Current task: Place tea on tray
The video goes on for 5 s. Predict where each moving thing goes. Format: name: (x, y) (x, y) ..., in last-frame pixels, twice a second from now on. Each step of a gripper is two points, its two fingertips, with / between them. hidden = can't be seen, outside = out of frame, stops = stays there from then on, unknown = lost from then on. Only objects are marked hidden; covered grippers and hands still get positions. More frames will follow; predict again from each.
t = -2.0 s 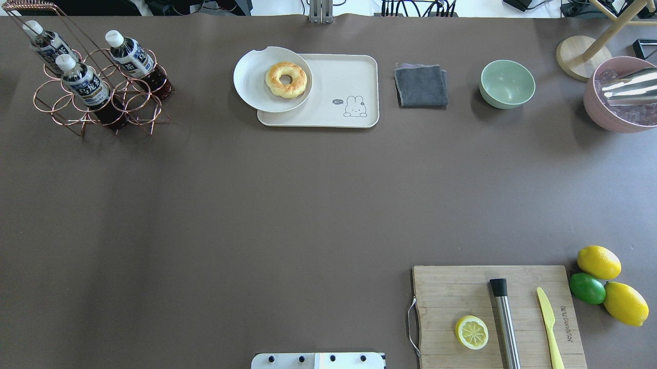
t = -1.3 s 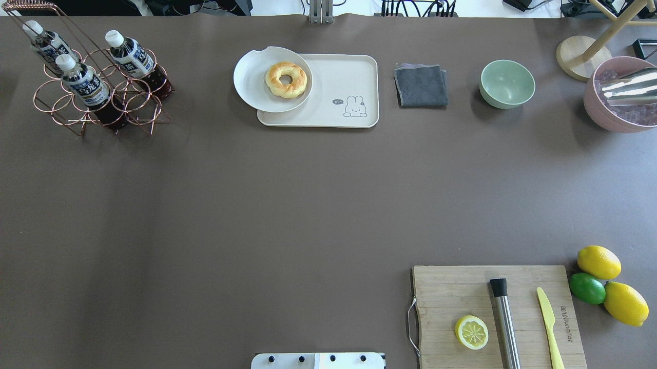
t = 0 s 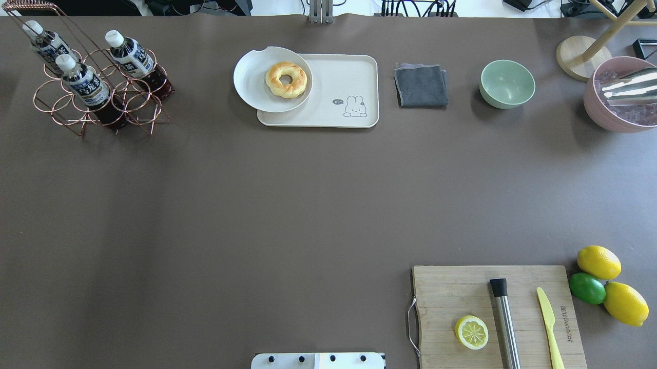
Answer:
dark tea bottle with white cap: (93, 94) (93, 94) (93, 94) (93, 94) (93, 94) (93, 94) (93, 94) (93, 94) (93, 94) (90, 90) (72, 73)
robot's left gripper: outside outside outside outside outside outside/(12, 89) (41, 70)/(73, 77) (58, 68)/(88, 75) (57, 65)/(86, 73) (62, 63)/(81, 68) (44, 42)/(58, 45)
robot's right gripper: outside outside outside outside outside (653, 139)/outside stops

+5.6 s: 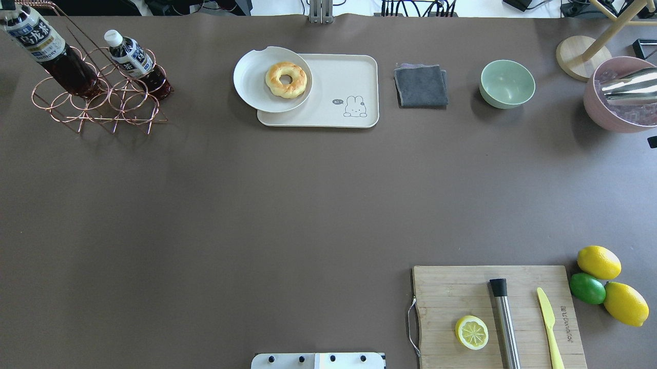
dark tea bottle with white cap: (52, 52) (74, 45) (231, 105) (272, 134) (294, 156) (312, 174) stops
robot's left gripper: outside/(15, 9) (40, 0)/(54, 4) (213, 72)/(228, 79) (291, 122)/(306, 129) (308, 150)/(323, 158) (307, 153)/(322, 161) (286, 136)/(325, 157) (214, 113)/(256, 132) (80, 133)/(119, 149) outside outside
robot's right gripper: (649, 142)/outside (649, 141)/outside (646, 138)/outside (645, 137)/outside (645, 137)/outside (644, 137)/outside (644, 137)/outside (610, 115)/(644, 102) (494, 100)/(528, 94) (382, 113)/(424, 109) (315, 135)/(364, 132)

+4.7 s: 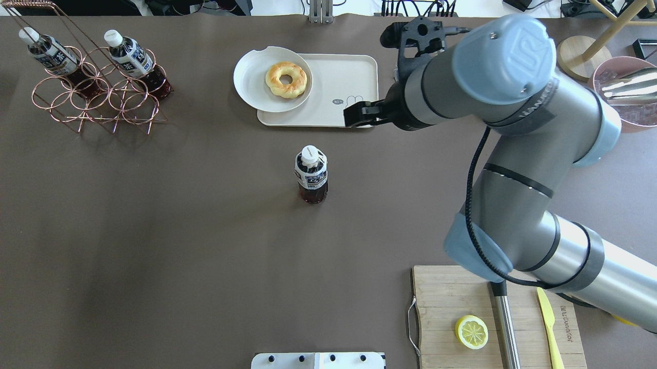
dark tea bottle with white cap: (312, 174) (312, 174) (312, 174) (312, 174) (312, 174) (312, 174) (312, 174) (312, 174) (313, 170) (331, 130) (360, 64)
robot's right gripper: (355, 122)/(400, 117) (303, 142)/(353, 140) (288, 153)/(336, 151) (290, 153)/(334, 150) (292, 153)/(331, 150) (295, 153)/(331, 151) (295, 153)/(327, 150) (295, 152)/(323, 150) (303, 143)/(320, 141) (336, 81)/(352, 79) (352, 28)/(368, 26)

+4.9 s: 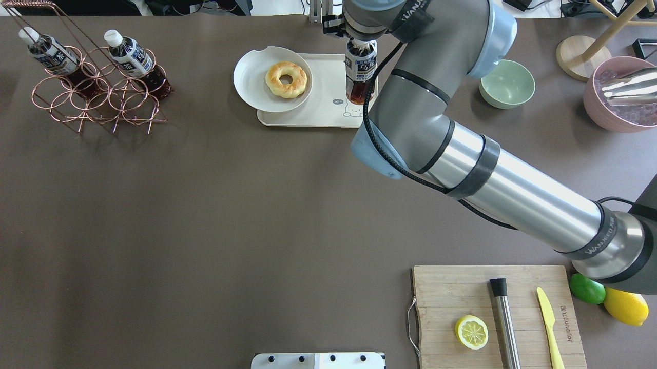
robot's right gripper: (351, 31)/(367, 29) (353, 23)/(367, 22) (352, 26)/(366, 25) (352, 30)/(367, 28) (343, 11)/(384, 10) (444, 6)/(487, 4) (602, 88)/(646, 77) outside outside outside outside

